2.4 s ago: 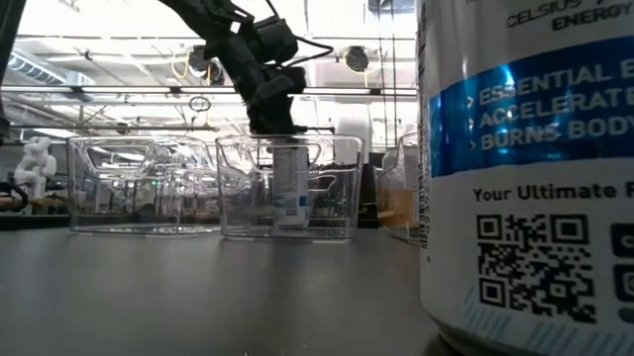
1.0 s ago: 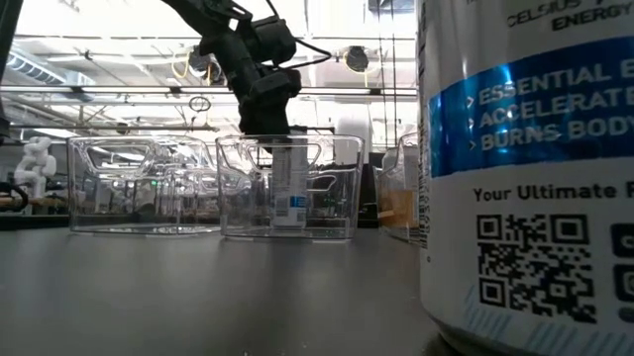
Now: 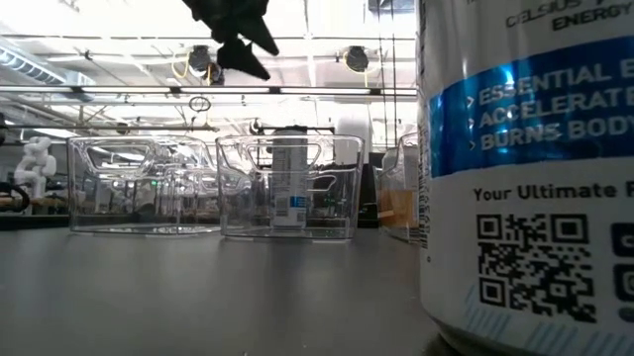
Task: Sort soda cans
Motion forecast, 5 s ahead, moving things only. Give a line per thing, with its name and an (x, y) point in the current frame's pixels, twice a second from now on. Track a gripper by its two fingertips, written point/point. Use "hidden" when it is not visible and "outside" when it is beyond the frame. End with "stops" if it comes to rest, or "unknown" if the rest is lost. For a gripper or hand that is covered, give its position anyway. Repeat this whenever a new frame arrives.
robot's left gripper: (269, 75)/(277, 52) (277, 60)/(281, 28) (277, 29)/outside (247, 22)/outside (238, 16)/outside (232, 13)/outside stops
robot's right gripper: outside outside outside outside (534, 0)/(534, 0) (505, 46)/(505, 47) (482, 42)/(481, 75) (481, 27)/(477, 77) (510, 11)/(493, 80) outside/(486, 73) outside

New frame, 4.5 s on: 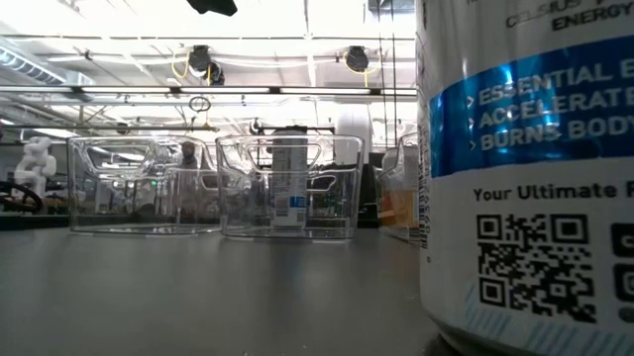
white and blue Celsius can: (535, 158) (535, 158) (535, 158) (535, 158) (535, 158) (535, 158) (534, 155) (508, 140) (449, 126) (389, 111) (333, 60)
robot's left gripper: (232, 13)/outside (234, 11)/outside (238, 7)/outside (236, 10)/outside (234, 11)/outside (232, 14)/outside (231, 14)/outside (218, 27)/outside (202, 47)/(153, 11) (193, 41)/(130, 5) (169, 65)/(100, 31)
robot's right gripper: outside/(486, 73) outside outside outside outside outside outside/(448, 29) outside/(446, 5) outside/(435, 7) outside/(368, 14) outside/(342, 2)

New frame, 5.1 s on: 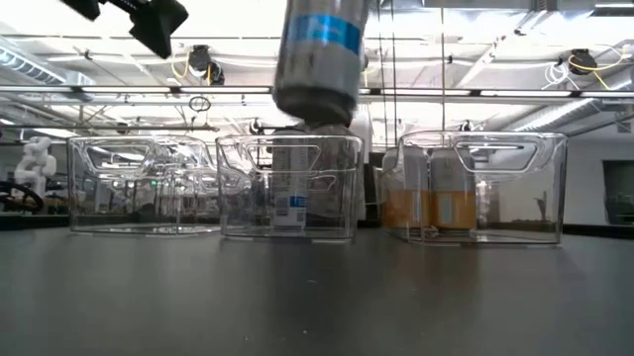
white and blue Celsius can: (322, 49) (330, 65) (333, 101) (329, 144) (329, 170) (332, 181) stops
robot's left gripper: (167, 58)/(96, 20) (174, 44)/(108, 9) (196, 42)/(149, 18) (198, 46)/(157, 21) (197, 47)/(158, 22) (197, 47)/(158, 22) (198, 46)/(159, 21) (197, 47)/(160, 20) (207, 35)/(172, 4) (213, 24)/outside (212, 18)/outside
robot's right gripper: outside outside/(339, 23) (325, 68)/(334, 80) (321, 111)/(327, 118) (321, 144)/(327, 149) (324, 152)/(331, 157) (326, 153)/(335, 159) (329, 123)/(338, 132) (336, 35)/(347, 58) outside/(340, 16) outside

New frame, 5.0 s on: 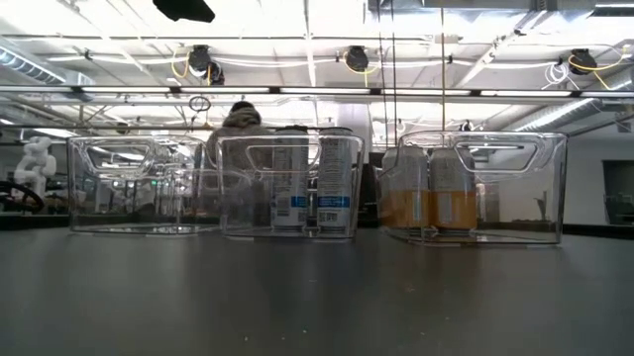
robot's left gripper: (212, 18)/outside (204, 18)/outside (205, 21)/outside (155, 33)/outside (33, 35)/outside outside outside outside outside outside outside
robot's right gripper: outside outside/(432, 24) (475, 49)/(475, 50) (490, 106)/(490, 106) (458, 109)/(458, 109) (442, 115)/(442, 115) stops

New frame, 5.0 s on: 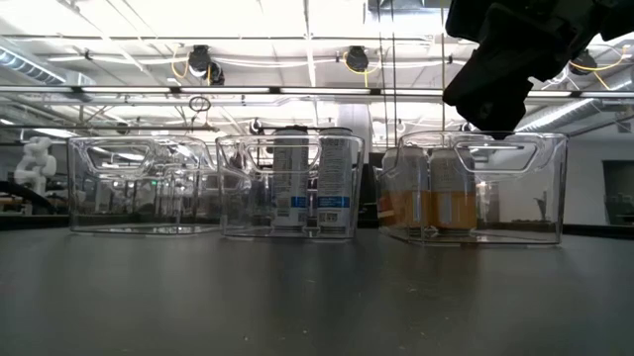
pink and white can: hidden hidden hidden hidden hidden (18, 59) (71, 51) (139, 62) (174, 110) (200, 152) (221, 173)
robot's left gripper: outside outside outside outside outside outside (32, 51)/(73, 11) (128, 64)/(156, 28) (163, 107)/(184, 87) (195, 140)/(205, 134) (218, 158)/(227, 154)
robot's right gripper: (437, 114)/(437, 114) (437, 114)/(437, 114) (437, 114)/(437, 114) (437, 114)/(437, 114) (437, 114)/(437, 114) (437, 114)/(437, 114) (437, 114)/(437, 114) (437, 114)/(437, 114) (435, 114)/(435, 114) (421, 118)/(421, 118) (418, 119)/(418, 119)

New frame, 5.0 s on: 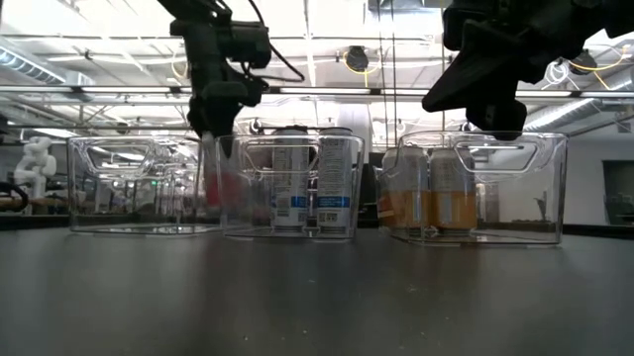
pink and white can: (221, 173) (224, 187) stops
robot's left gripper: (218, 158)/(227, 154) (223, 174)/(233, 172) (227, 173)/(237, 171) (226, 173)/(238, 171) (226, 172)/(238, 170) (212, 171)/(222, 170) (189, 126)/(200, 120) (144, 65)/(147, 30) (97, 42)/outside outside outside

